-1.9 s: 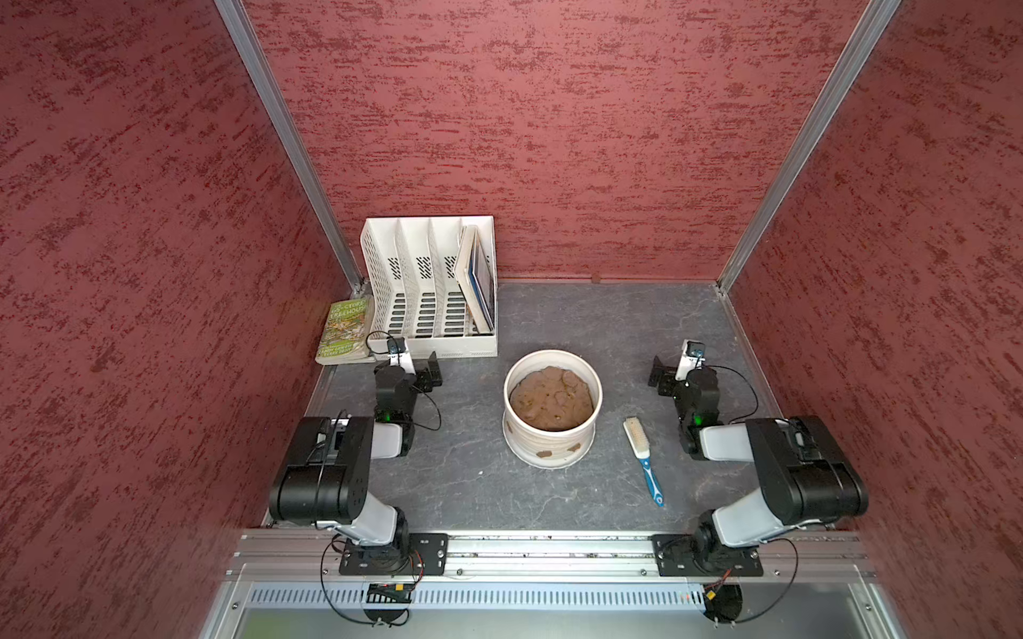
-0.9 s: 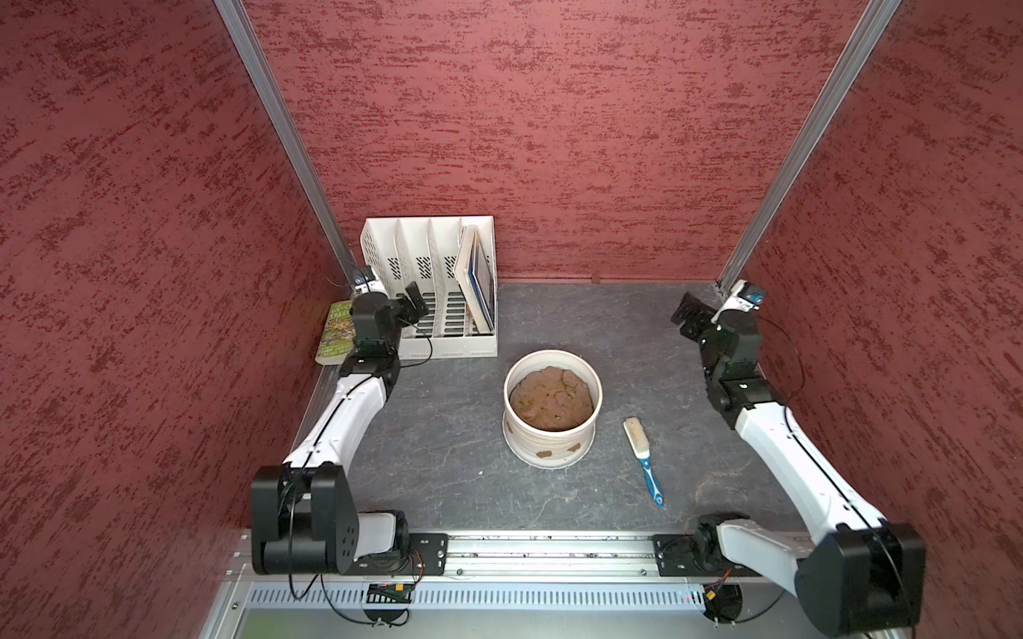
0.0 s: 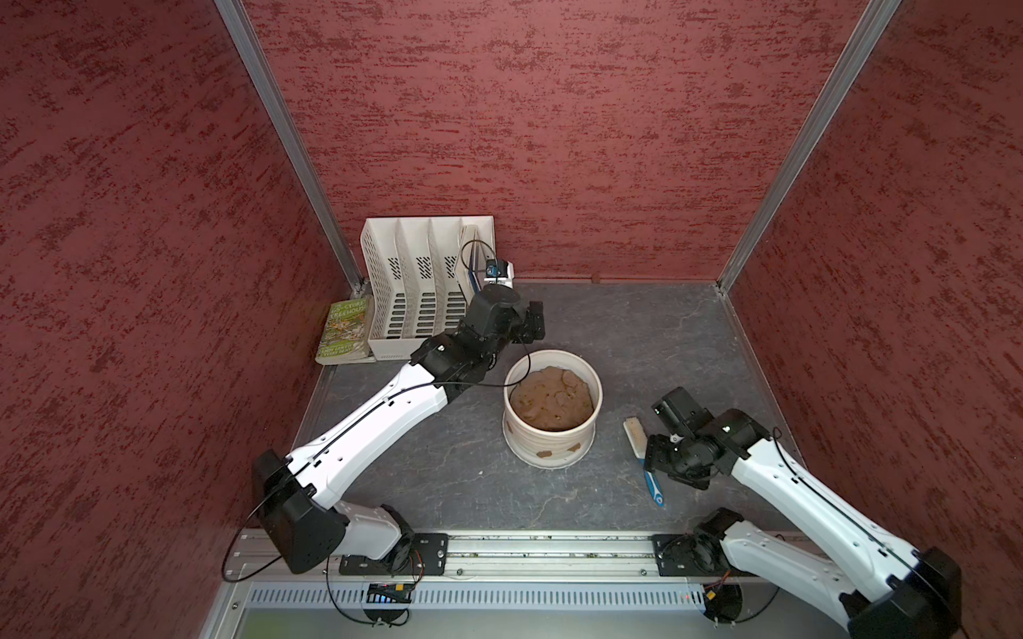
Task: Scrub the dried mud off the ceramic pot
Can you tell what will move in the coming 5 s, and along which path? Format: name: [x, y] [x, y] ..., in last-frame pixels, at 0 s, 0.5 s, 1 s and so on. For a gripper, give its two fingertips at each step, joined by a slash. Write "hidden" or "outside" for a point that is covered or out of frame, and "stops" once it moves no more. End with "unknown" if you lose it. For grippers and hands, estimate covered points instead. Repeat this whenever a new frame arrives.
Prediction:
scrub brush with blue handle: [643, 458] [643, 458] [640, 455] [625, 436] [624, 436] [630, 430] [630, 371] [606, 355] [590, 349] [585, 349] [582, 344]
robot's left gripper: [502, 305]/[541, 305] [497, 348]/[534, 349] [503, 354]/[538, 353] [498, 352]/[534, 349] [495, 357]/[530, 354] [496, 352]/[532, 350] [534, 347]/[565, 350] [570, 349]/[594, 351] [584, 347]/[599, 348] [587, 345]/[595, 346] [585, 341]/[588, 341]
robot's right gripper: [646, 464]/[678, 475] [637, 469]/[659, 476] [634, 469]/[654, 473] [616, 442]/[631, 445] [620, 448]/[629, 450] [627, 439]/[634, 441] [621, 382]/[627, 383] [593, 361]/[599, 362] [582, 360]/[587, 361] stops

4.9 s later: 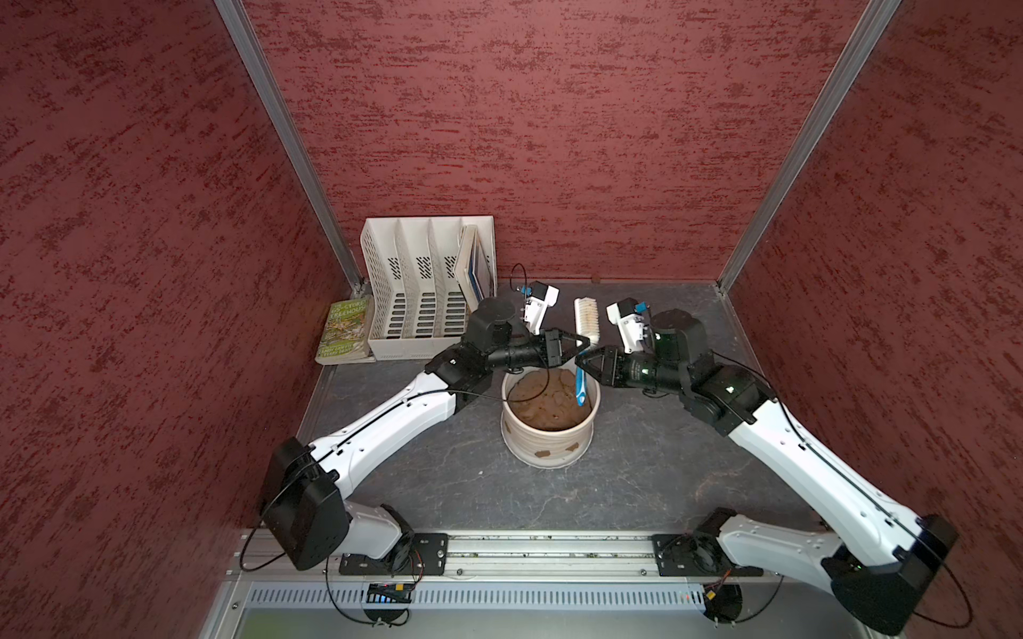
scrub brush with blue handle: [583, 348] [576, 329] [572, 325] [610, 337] [648, 374] [650, 414] [631, 423] [616, 425] stops
robot's left gripper: [585, 343]/[589, 343] [575, 326]/[576, 326] [571, 319]/[571, 320] [548, 314]/[558, 314] [499, 353]/[500, 353] [498, 384]/[517, 383] [506, 380]/[517, 380] stops
robot's right gripper: [576, 361]/[581, 361] [582, 359]/[599, 361] [568, 347]/[570, 348] [587, 346]/[590, 347] [652, 414]/[658, 415] [652, 435]/[658, 436] [633, 443]/[638, 444] [617, 445]/[623, 445] [613, 445]/[618, 445] [621, 440]/[626, 440] [622, 429]/[627, 429]

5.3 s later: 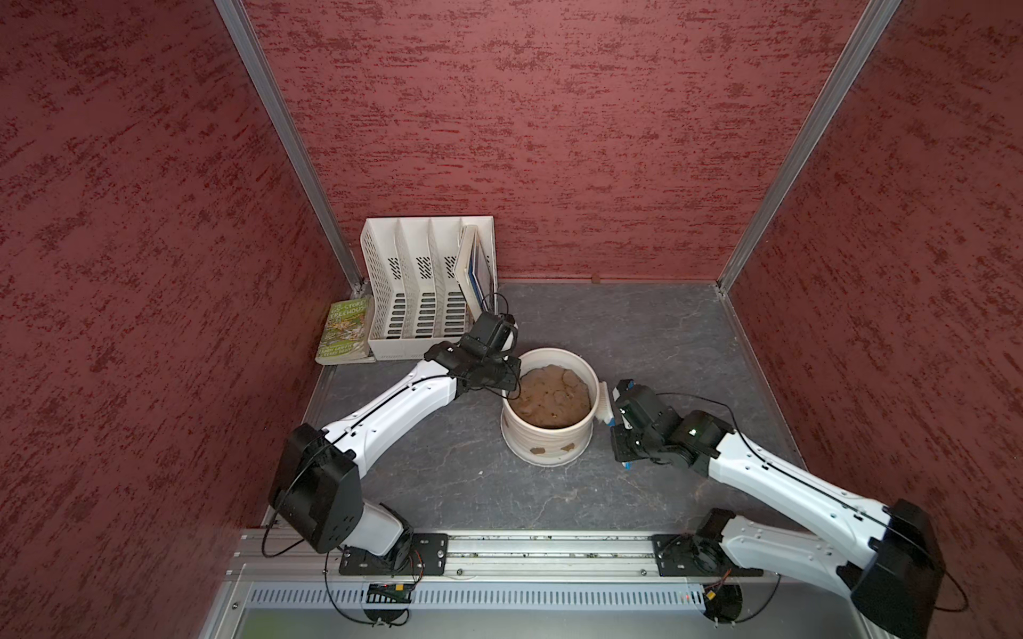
robot's left gripper: [510, 373]/[515, 374] [510, 373]/[515, 374] [510, 373]/[515, 374] [510, 373]/[515, 374] [510, 373]/[515, 374] [500, 379]/[506, 378] [512, 352]/[533, 351] [520, 350]/[539, 354] [516, 360]/[520, 361] [491, 379]/[500, 380] [497, 377]/[502, 378]

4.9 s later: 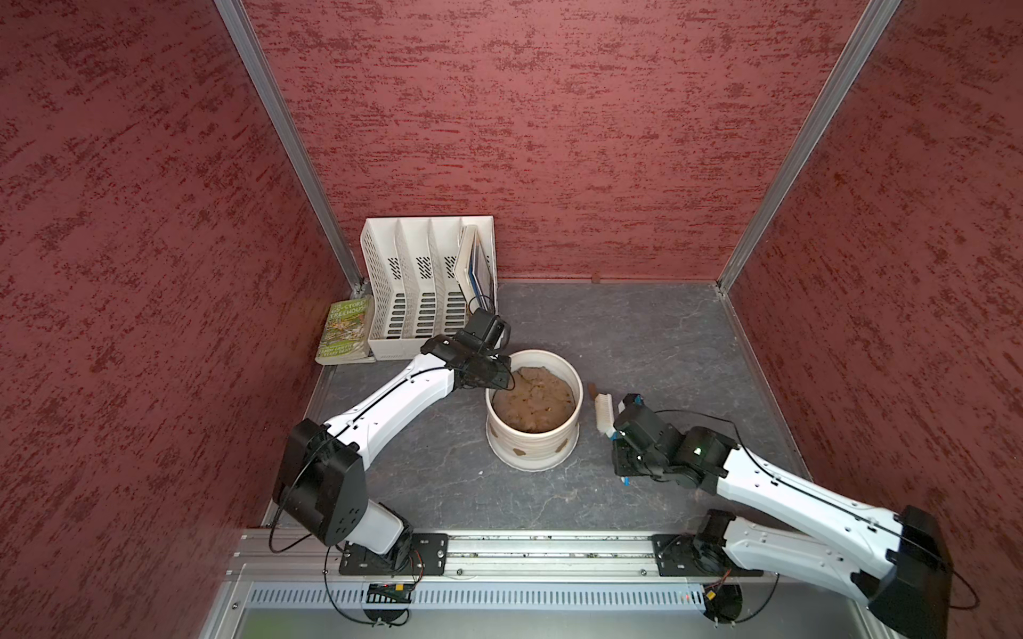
scrub brush with blue handle: [612, 436] [620, 441] [614, 443] [609, 443] [612, 415] [617, 409] [617, 424] [618, 429] stops
robot's left gripper: [495, 376]/[506, 377] [499, 376]/[504, 377] [501, 383]/[506, 384] [502, 383]/[506, 384] [501, 383]/[506, 384] [490, 387]/[495, 387] [496, 376]/[518, 374] [501, 361]/[520, 361] [498, 368]/[503, 368] [473, 382]/[478, 382] [479, 385]/[484, 385]
robot's right gripper: [613, 456]/[619, 455] [621, 459]/[626, 460] [614, 461]/[620, 460] [610, 464]/[616, 463] [610, 427]/[616, 427] [620, 427]/[625, 427] [617, 444]/[622, 444] stops

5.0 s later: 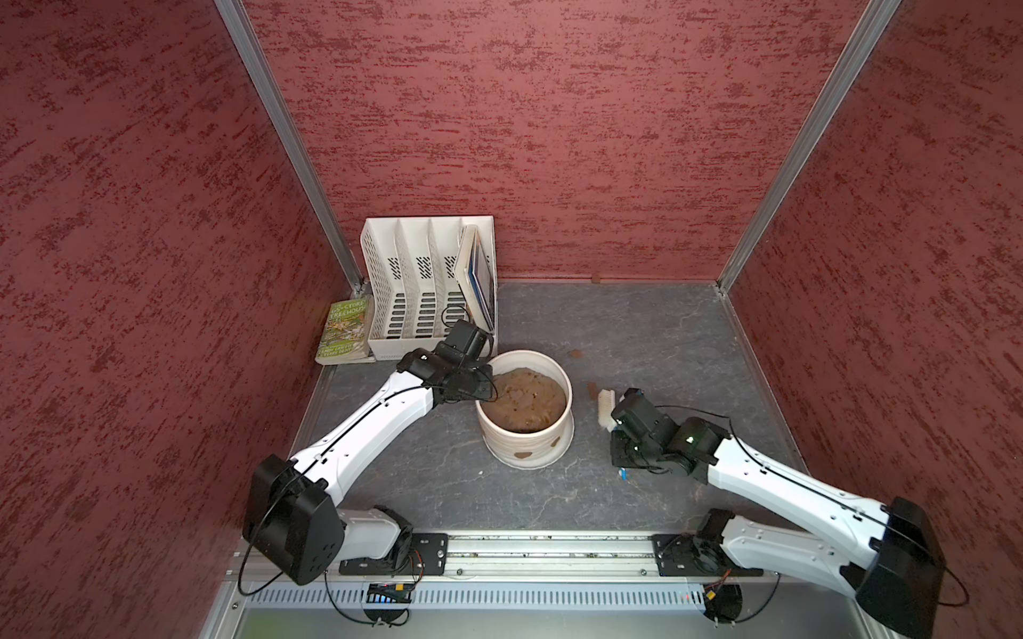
scrub brush with blue handle: [612, 431] [603, 436] [593, 435] [598, 422] [598, 427] [594, 438] [608, 426] [621, 419] [615, 429] [609, 447] [603, 464]
robot's left gripper: [480, 385]/[485, 385] [484, 387]/[490, 387] [485, 386]/[490, 386] [486, 383]/[492, 383] [485, 383]/[491, 383] [485, 383]/[491, 383] [483, 383]/[489, 383] [475, 384]/[487, 382] [488, 359]/[510, 356] [493, 357]/[509, 358] [493, 372]/[499, 373]
robot's right gripper: [613, 450]/[618, 450] [603, 454]/[608, 454] [591, 453]/[596, 451] [601, 436]/[607, 435] [600, 446]/[605, 444] [595, 457]/[600, 455] [610, 441]/[615, 440] [624, 440]/[629, 439] [617, 449]/[623, 449] [611, 468]/[616, 467] [604, 487]/[610, 486]

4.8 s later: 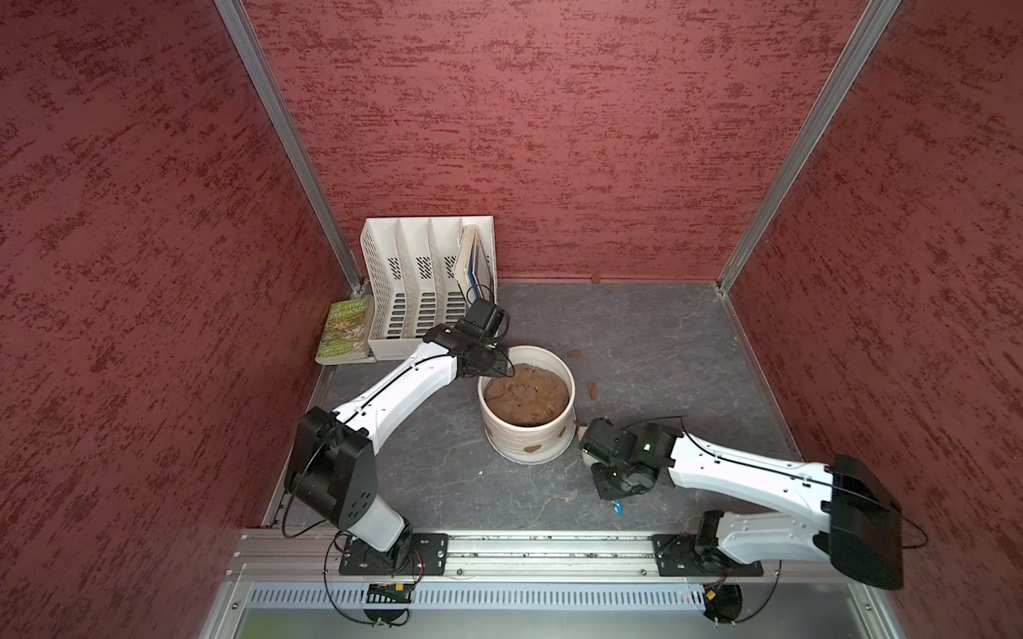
scrub brush with blue handle: [601, 474] [606, 449] [602, 442] [600, 437] [605, 436] [605, 437] [599, 441] [599, 443] [602, 441] [596, 444] [604, 441]
robot's left gripper: [490, 364]/[502, 365] [491, 375]/[497, 375] [470, 396]/[475, 396] [472, 382]/[493, 381] [482, 384]/[487, 384] [478, 381]/[483, 381] [477, 388]/[482, 389] [479, 388]/[483, 389] [489, 385]/[493, 386] stops
robot's right gripper: [605, 487]/[610, 486] [610, 467]/[616, 466] [608, 460]/[614, 460] [602, 456]/[607, 455] [605, 455]/[610, 455] [610, 457]/[615, 456] [601, 464]/[606, 463] [599, 468]/[605, 466] [604, 459]/[609, 458] [598, 464]/[603, 462] [605, 457]/[610, 456]

